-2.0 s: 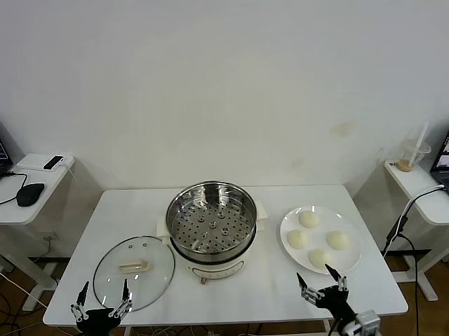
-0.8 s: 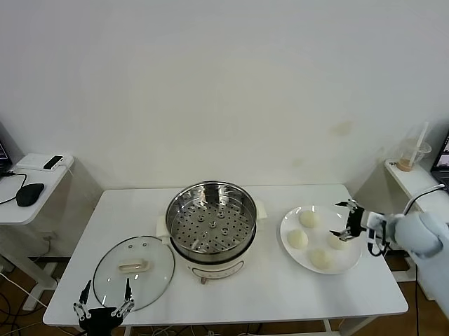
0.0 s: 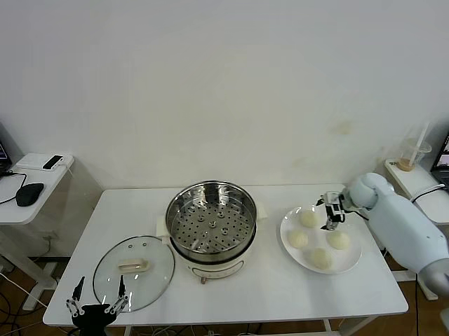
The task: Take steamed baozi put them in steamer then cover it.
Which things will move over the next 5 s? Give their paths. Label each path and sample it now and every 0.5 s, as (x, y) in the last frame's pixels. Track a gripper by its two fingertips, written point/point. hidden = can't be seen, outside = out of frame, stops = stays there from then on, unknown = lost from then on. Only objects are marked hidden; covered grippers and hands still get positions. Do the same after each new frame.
white baozi: (309, 218) (309, 218) (309, 218) (311, 213) (314, 200) (286, 168) (235, 174) (218, 198) (211, 203) (208, 201) (207, 201)
robot's left gripper: (82, 278)/(120, 276) (80, 279)/(118, 276) (80, 279)/(117, 276) (80, 278)/(118, 276) (84, 277)/(121, 275) (84, 277)/(121, 276) (81, 275)/(118, 273) (73, 274)/(111, 271) (71, 273)/(109, 270) (70, 273)/(108, 269) (69, 269)/(108, 267)
robot's right gripper: (315, 206)/(318, 228) (309, 208)/(313, 228) (312, 212)/(315, 228) (316, 212)/(319, 224) (311, 182)/(313, 196) (271, 159)/(275, 173) (226, 178)/(234, 192) (212, 198)/(223, 207) (206, 195)/(219, 202) (202, 190)/(223, 202) (230, 167)/(247, 187)

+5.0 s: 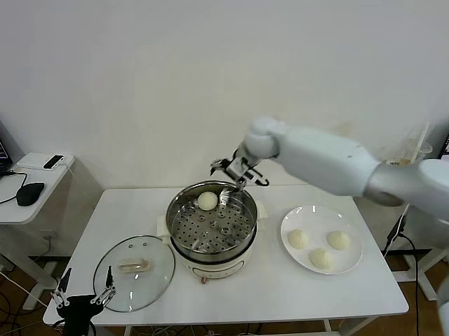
white baozi: (297, 239) (297, 239) (297, 239) (297, 239) (297, 239) (297, 239) (300, 235) (274, 215) (247, 196) (213, 202) (194, 215)
robot's left gripper: (69, 269)/(108, 267) (75, 263)/(114, 261) (69, 263)/(108, 261) (65, 263)/(105, 261) (64, 264)/(103, 262) (64, 264)/(103, 262) (63, 263)/(103, 261) (64, 259)/(104, 258) (63, 259)/(103, 258) (60, 259)/(100, 256) (59, 258)/(99, 256)
robot's right gripper: (230, 167)/(247, 187) (299, 184)/(310, 209) (317, 216)/(324, 242) (304, 228)/(310, 251) (299, 229)/(304, 252) (300, 232)/(304, 248) (304, 225)/(307, 240) (303, 186)/(306, 203) (248, 176)/(251, 194) (206, 199)/(208, 217) (193, 208)/(194, 226)

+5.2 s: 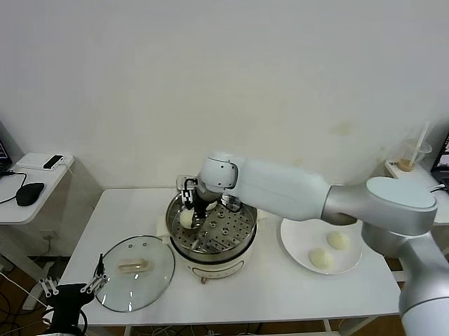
white baozi: (321, 258) (321, 258) (321, 258) (321, 258) (321, 258) (321, 258) (320, 257) (319, 255) (316, 227) (283, 193) (241, 196)
robot's left gripper: (58, 258)/(99, 255) (58, 257)/(99, 255) (62, 253)/(102, 252) (68, 254)/(108, 253) (69, 258)/(109, 257) (68, 257)/(107, 256) (65, 259)/(105, 257) (63, 258)/(103, 256) (63, 257)/(103, 255) (61, 259)/(101, 257) (55, 261)/(96, 258)
robot's right gripper: (190, 209)/(191, 227) (195, 199)/(197, 224) (245, 181)/(252, 206) (310, 209)/(319, 235) (330, 240)/(339, 266) (326, 246)/(333, 271) (320, 248)/(326, 269) (321, 246)/(325, 263) (317, 212)/(321, 229) (272, 175)/(277, 193) (220, 197)/(229, 214)

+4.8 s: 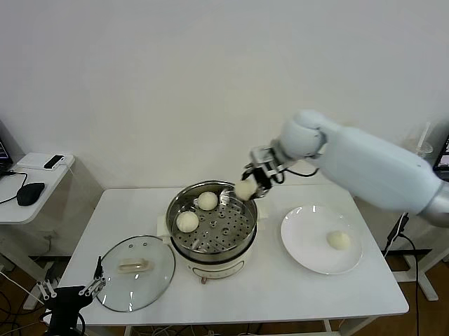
white baozi: (246, 190) (232, 208) (218, 226) (208, 240) stops
white baozi: (338, 240) (338, 240) (338, 240) (338, 240) (338, 240) (338, 240) (338, 240) (338, 237) (337, 232) (336, 226) (321, 200)
robot's right gripper: (234, 186)/(242, 204) (208, 217)/(220, 231) (201, 234)/(217, 246) (201, 220)/(224, 237) (239, 181)/(254, 205) (316, 191)/(324, 215) (346, 219)/(352, 243) (345, 228)/(350, 252) (342, 233)/(346, 252) (340, 226)/(343, 241) (326, 186)/(328, 202)

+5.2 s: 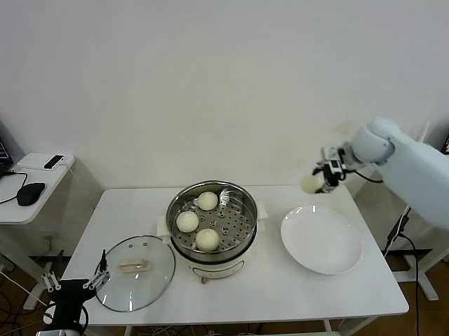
white baozi: (311, 184) (257, 177) (231, 202) (229, 211) (227, 215) stops
robot's left gripper: (62, 252)/(102, 251) (62, 251)/(102, 250) (60, 251)/(100, 249) (60, 250)/(100, 249) (59, 250)/(99, 248) (61, 248)/(101, 246) (63, 249)/(103, 248) (68, 248)/(106, 250) (82, 245)/(107, 260) (115, 250)/(122, 268) (124, 254)/(127, 272)
robot's right gripper: (307, 171)/(310, 189) (255, 170)/(258, 189) (234, 195)/(236, 213) (231, 206)/(232, 223) (230, 204)/(232, 224) (234, 186)/(234, 211) (237, 162)/(228, 189) (278, 155)/(255, 176) (358, 192)/(327, 199) (391, 221)/(356, 223) (399, 235)/(363, 236)

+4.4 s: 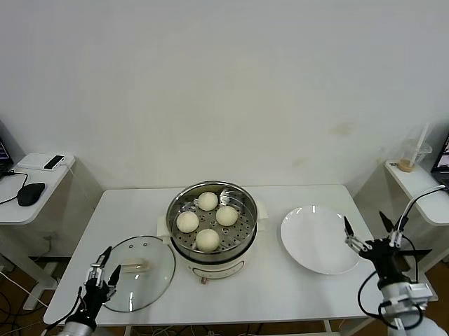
glass lid with cream handle: (134, 273) (134, 273) (134, 273) (134, 273) (134, 273) (132, 273) (122, 266) (110, 255) (90, 236) (119, 221) (156, 213)
robot's left gripper: (110, 249)/(120, 267) (124, 255)/(127, 273) (126, 253)/(128, 271) (127, 243)/(130, 261) (128, 240)/(131, 256) (128, 248)/(130, 253) (124, 245)/(125, 247) (101, 230)/(102, 232) (88, 210)/(89, 211) (112, 194)/(113, 196) (153, 186)/(154, 188)
robot's right gripper: (387, 216)/(352, 219) (399, 233)/(363, 234) (402, 241)/(366, 241) (402, 247)/(365, 247) (400, 249)/(363, 249) (394, 248)/(358, 249) (389, 246)/(353, 248) (383, 242)/(348, 245) (381, 242)/(345, 245) (371, 246)/(337, 250) (352, 249)/(319, 256)

